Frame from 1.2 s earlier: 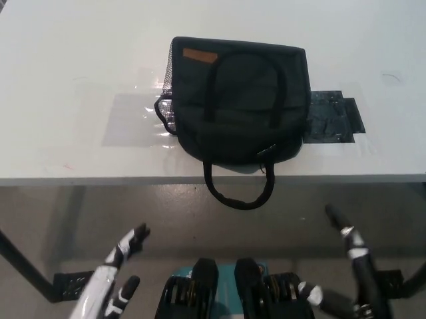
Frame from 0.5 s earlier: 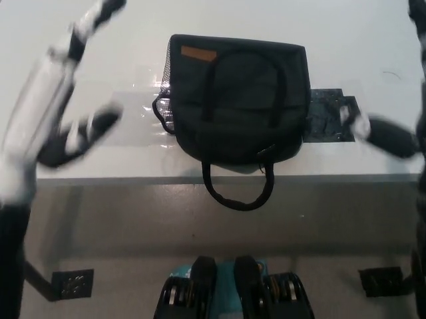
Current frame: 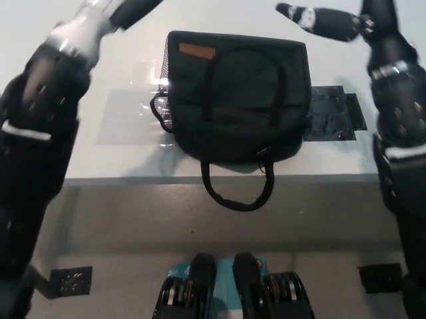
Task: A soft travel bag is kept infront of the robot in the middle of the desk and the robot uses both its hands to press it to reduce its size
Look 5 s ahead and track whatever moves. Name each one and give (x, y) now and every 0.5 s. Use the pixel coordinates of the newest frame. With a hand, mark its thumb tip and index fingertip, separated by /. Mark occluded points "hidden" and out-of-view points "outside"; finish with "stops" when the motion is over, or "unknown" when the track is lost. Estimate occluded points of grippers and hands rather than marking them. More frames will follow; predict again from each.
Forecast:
black soft travel bag: (237, 104) (237, 104) (237, 104) (237, 105) (236, 113) (236, 127) (236, 130) (234, 127) (229, 114) stops
left robot hand: (169, 0)/(160, 0) (214, 5)/(198, 0) (253, 13)/(227, 0) (244, 38)/(212, 12) (236, 90)/(202, 66) (236, 119)/(205, 90) (236, 127)/(204, 96) (229, 119)/(199, 88) (215, 66)/(187, 44) (233, 8)/(206, 0) (238, 56)/(216, 18)
right robot hand: (278, 7)/(346, 0) (251, 26)/(291, 0) (237, 52)/(260, 0) (242, 71)/(258, 9) (232, 102)/(252, 55) (234, 126)/(247, 91) (234, 130)/(246, 95) (232, 124)/(246, 86) (230, 87)/(257, 45) (242, 22)/(282, 0) (263, 54)/(308, 9)

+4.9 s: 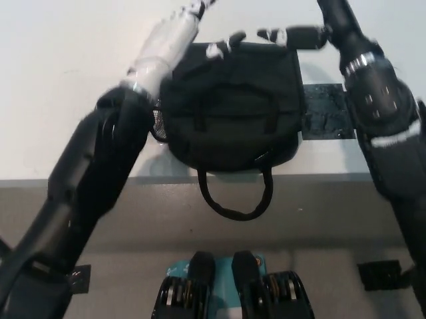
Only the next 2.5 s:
left robot hand: (243, 35)/(217, 0) (220, 144)/(210, 89) (143, 259)/(145, 171) (127, 304)/(136, 241) (132, 299)/(141, 261) (133, 293)/(143, 261)
right robot hand: (258, 33)/(306, 0) (283, 138)/(315, 47) (307, 227)/(353, 130) (313, 318)/(333, 241) (330, 309)/(318, 257) (334, 296)/(315, 252)

